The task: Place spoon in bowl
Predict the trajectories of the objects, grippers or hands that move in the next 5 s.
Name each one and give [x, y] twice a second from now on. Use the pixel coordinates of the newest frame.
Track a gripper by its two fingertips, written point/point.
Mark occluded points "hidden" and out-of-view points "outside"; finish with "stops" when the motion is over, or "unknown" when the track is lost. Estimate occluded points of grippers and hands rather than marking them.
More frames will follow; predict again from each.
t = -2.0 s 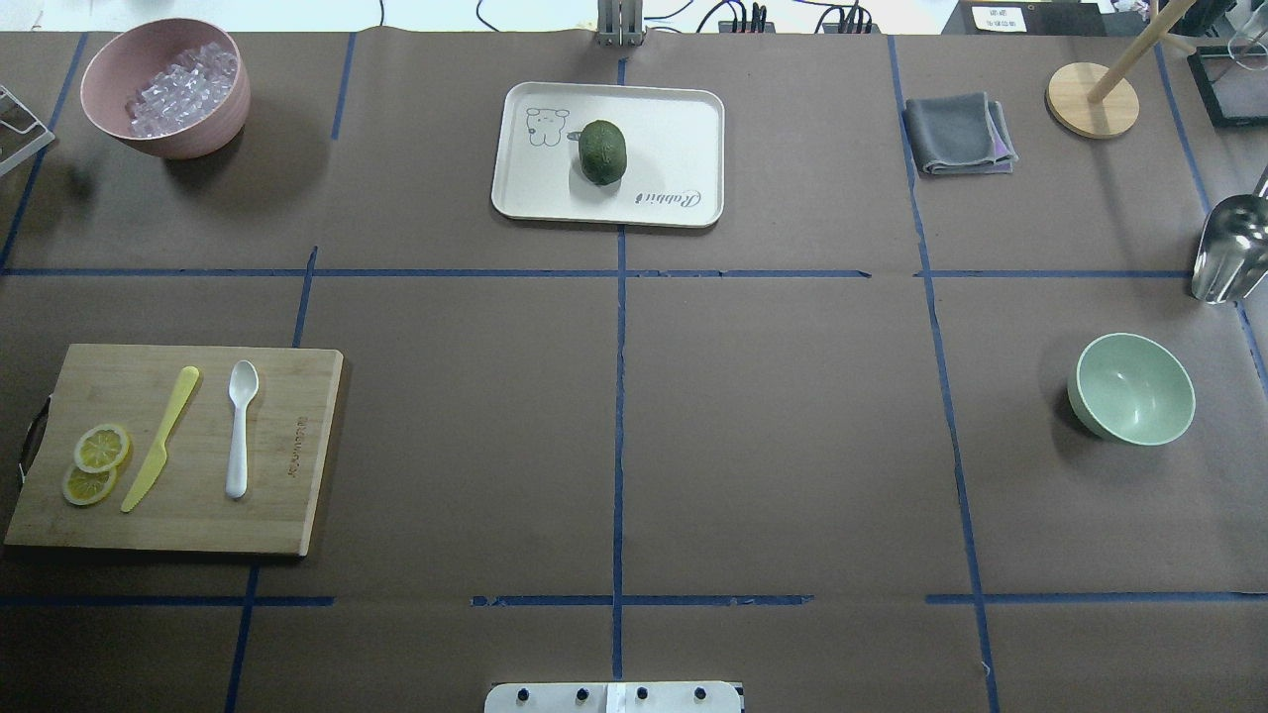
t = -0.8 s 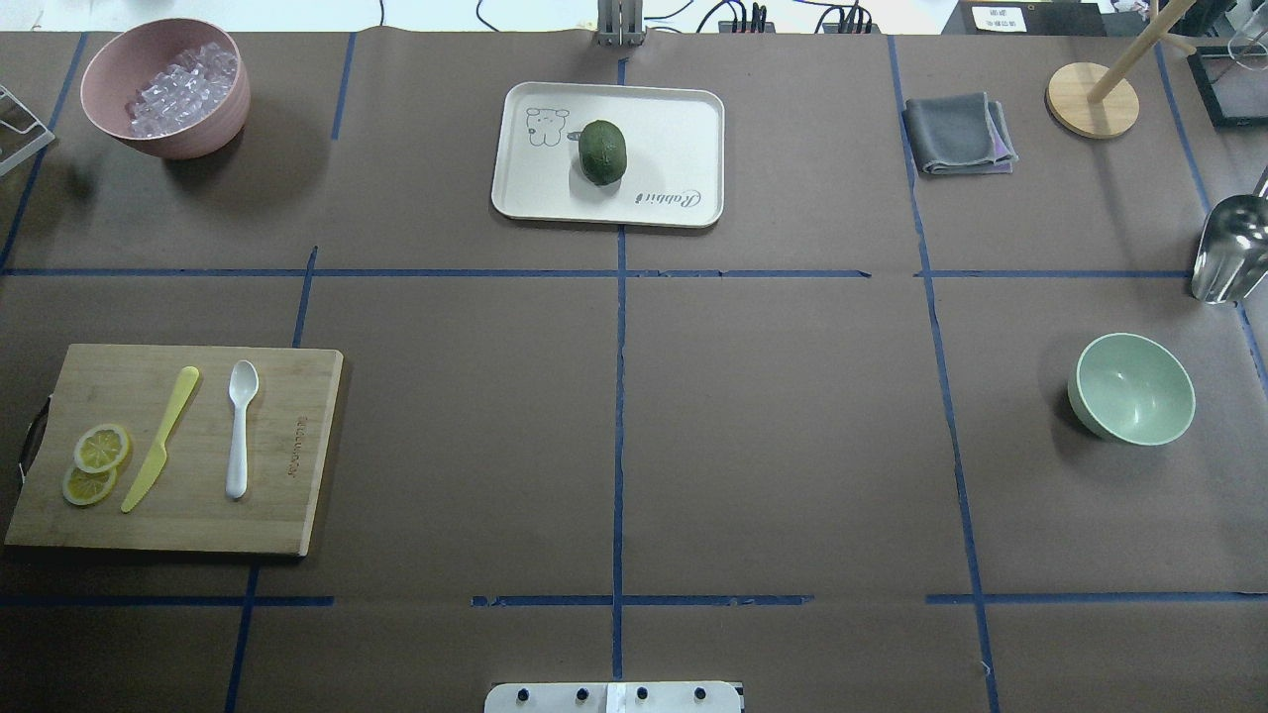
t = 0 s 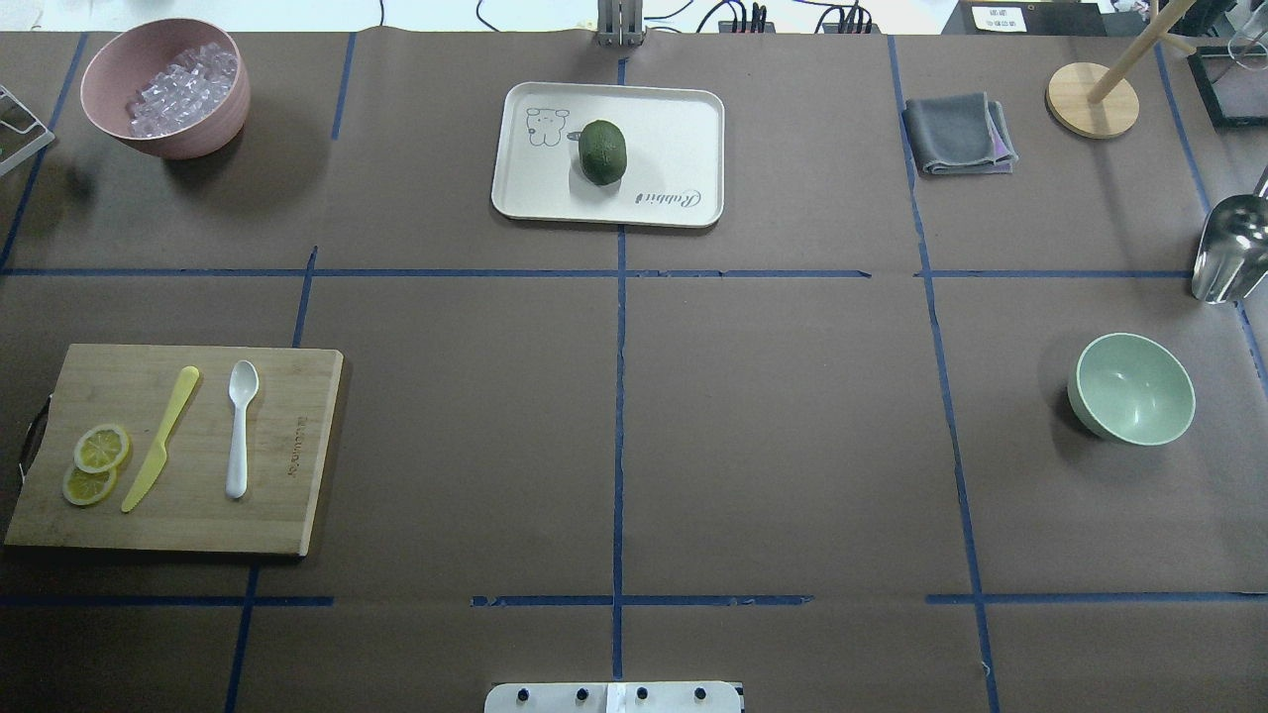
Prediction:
light green bowl: [1131, 388] [1131, 388] [1131, 388] [1131, 388] [1131, 388] [1131, 388] [1130, 389] [1121, 382] [1032, 335] [854, 280] [676, 352]
robot's right gripper: outside outside outside [1197, 305]/[1264, 313] [1145, 355]/[1210, 361] [1151, 390]/[1218, 396] [1150, 399]/[1202, 403] [1165, 396]/[1168, 396] [1099, 327]/[1102, 328] [905, 292]/[908, 293] [727, 368]/[731, 369]

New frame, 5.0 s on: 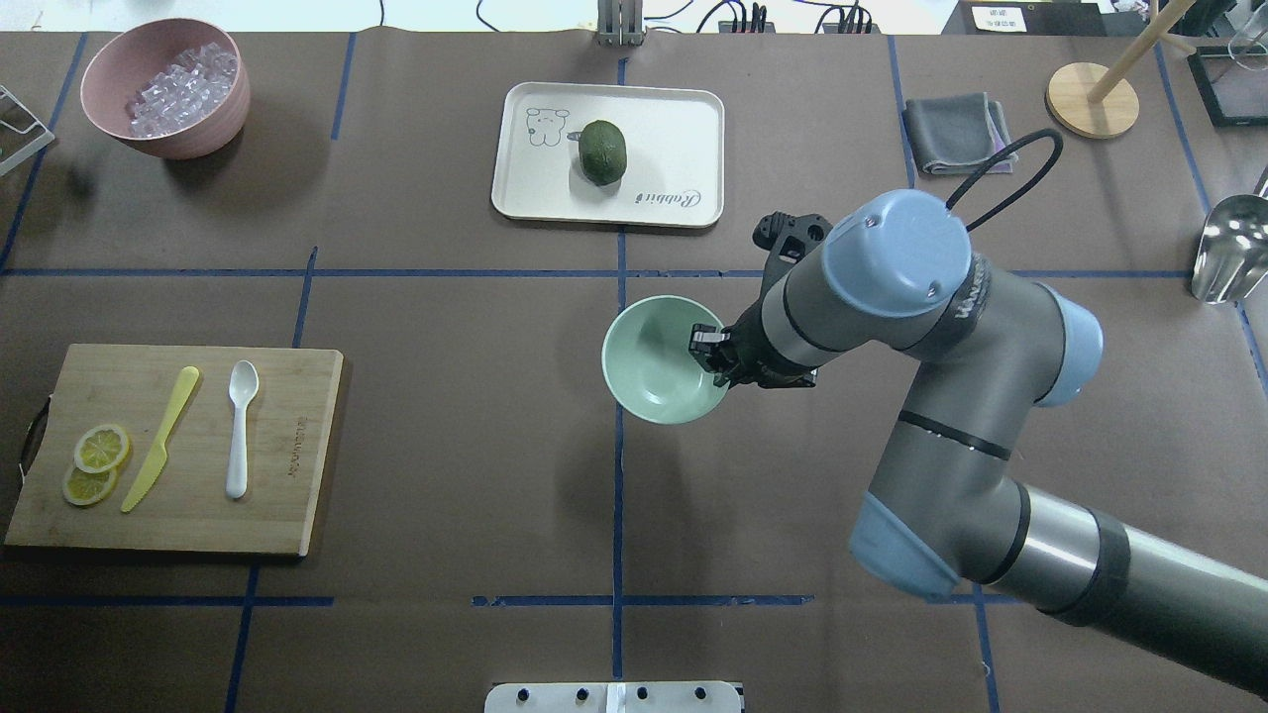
light green bowl: [666, 358] [628, 385] [622, 391] stops
robot's left gripper: outside outside outside outside outside outside [50, 344]/[138, 337] [183, 404]/[262, 396] [213, 417]/[288, 410] [201, 424]/[271, 417] [205, 426]/[264, 420]
robot's right gripper: [723, 373]/[727, 374] [679, 401]/[682, 402] [670, 409]/[673, 410] [644, 407]/[678, 415] [642, 361]/[718, 381] [754, 291]/[832, 298] [881, 252]/[959, 244] [1028, 239]/[1105, 225] [1077, 240]/[1154, 227] stops

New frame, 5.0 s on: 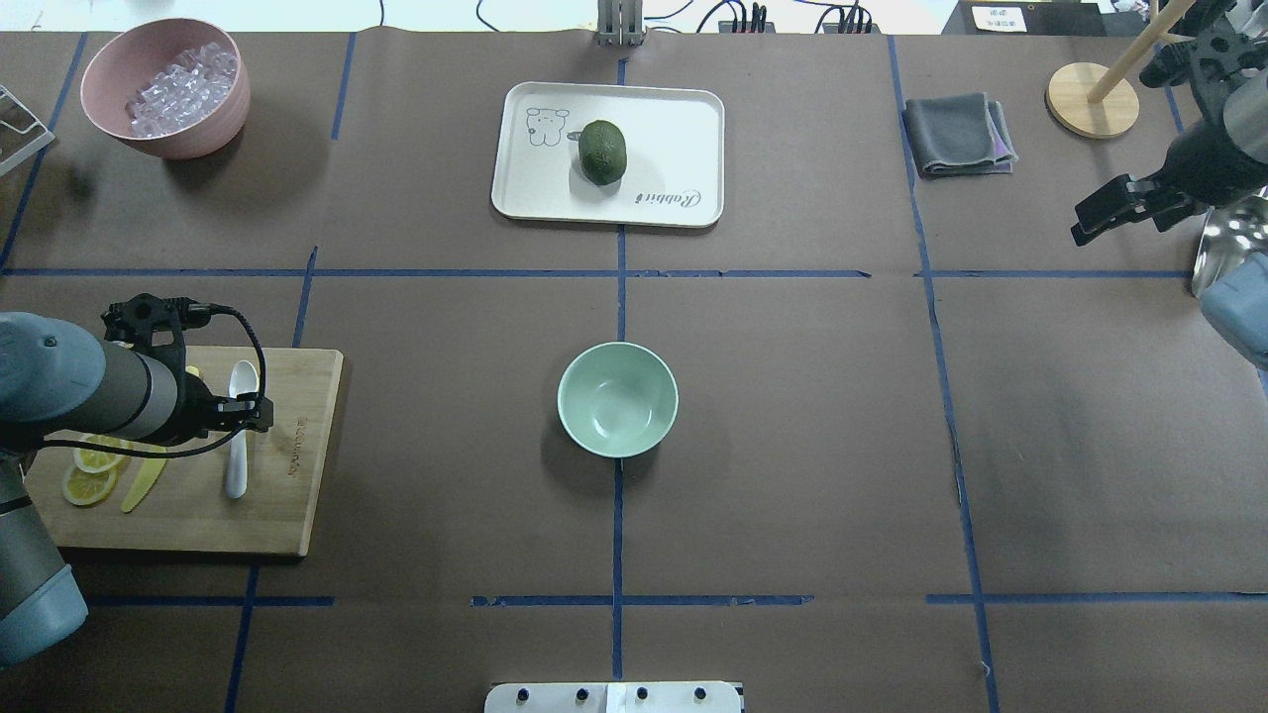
white plastic spoon: [240, 424] [240, 424] [240, 427] [258, 427] [348, 395] [486, 401] [607, 422] [624, 420] stops
robot's left gripper: [205, 426]/[264, 420] [213, 426]/[263, 421] [222, 427]/[254, 424] [234, 430]/[246, 428] [301, 390]/[315, 387] [499, 408]/[513, 405] [605, 414]/[618, 412] [613, 411]/[636, 407] [566, 392]/[642, 377] [370, 311]/[457, 307] [135, 235]/[221, 241]
robot's right gripper: [1077, 238]/[1154, 224] [1079, 237]/[1156, 223] [1079, 236]/[1156, 222] [1080, 237]/[1156, 224] [1107, 250]/[1183, 238] [1157, 287]/[1232, 276] [1167, 291]/[1241, 281] [1168, 288]/[1244, 278] [1176, 290]/[1251, 280] outside outside

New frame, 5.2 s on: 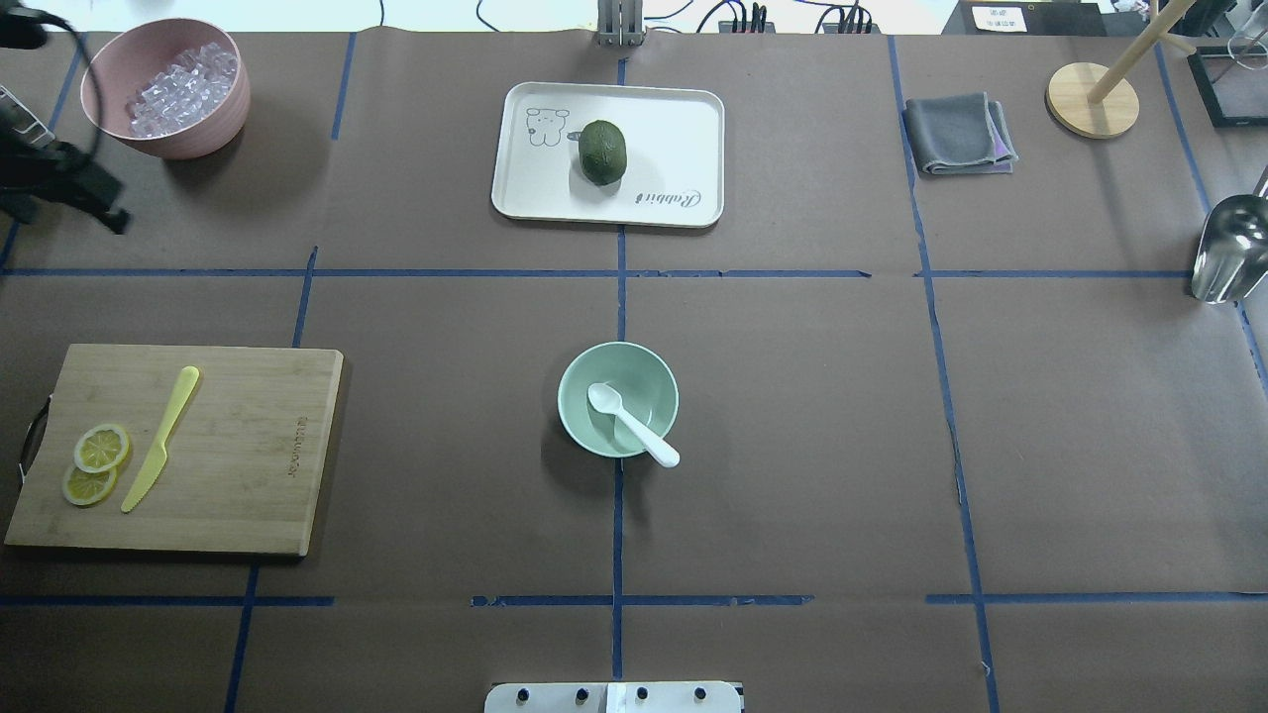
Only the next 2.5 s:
robot's left gripper: [41, 217]/[126, 226] outside outside outside stops

